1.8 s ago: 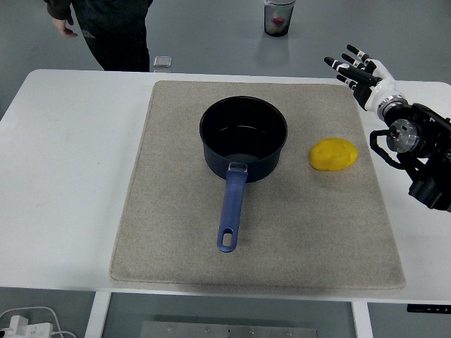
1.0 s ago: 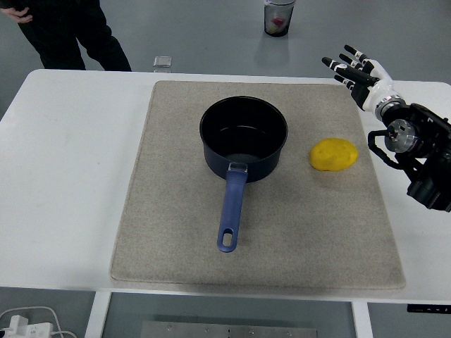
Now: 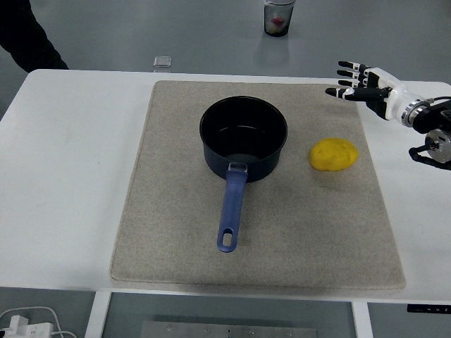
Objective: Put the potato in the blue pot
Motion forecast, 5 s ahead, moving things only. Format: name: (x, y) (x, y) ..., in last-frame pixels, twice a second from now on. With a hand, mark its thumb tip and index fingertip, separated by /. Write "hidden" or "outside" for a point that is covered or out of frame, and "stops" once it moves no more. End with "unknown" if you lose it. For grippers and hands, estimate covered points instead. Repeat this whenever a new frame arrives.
yellow potato: (334, 154) (334, 154) (334, 154) (334, 154) (334, 154) (335, 156) (336, 157) (337, 149) (335, 116) (319, 93) (281, 96)
black and white robot hand: (326, 91)/(339, 63) (358, 123)/(355, 85) (354, 152)/(345, 110) (343, 159)/(334, 115) (332, 165)/(325, 120) (328, 169)/(321, 129) (326, 168)/(319, 137) (326, 159)/(322, 132) (324, 127)/(319, 99) (308, 105)/(301, 76) (271, 108)/(263, 79)

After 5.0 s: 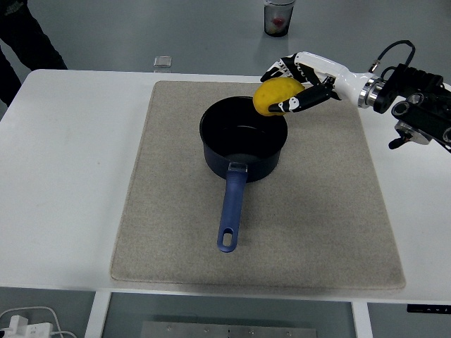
yellow potato: (279, 96) (257, 99) (251, 105) (249, 113) (247, 118) (243, 120) (229, 139) stops
black and white robot hand: (269, 108)/(261, 80) (247, 111)/(239, 82) (241, 117)/(233, 89) (239, 124)/(232, 95) (237, 128)/(232, 99) (241, 119)/(235, 87) (253, 113)/(252, 64) (293, 85)/(303, 48) (319, 58)/(338, 32) (329, 47)/(349, 31) (340, 43)/(361, 35)

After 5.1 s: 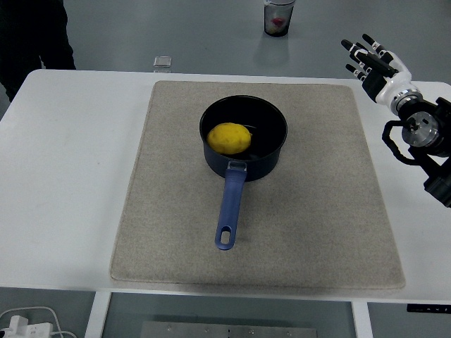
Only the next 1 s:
robot's right hand: (350, 44) (354, 45) (340, 47)

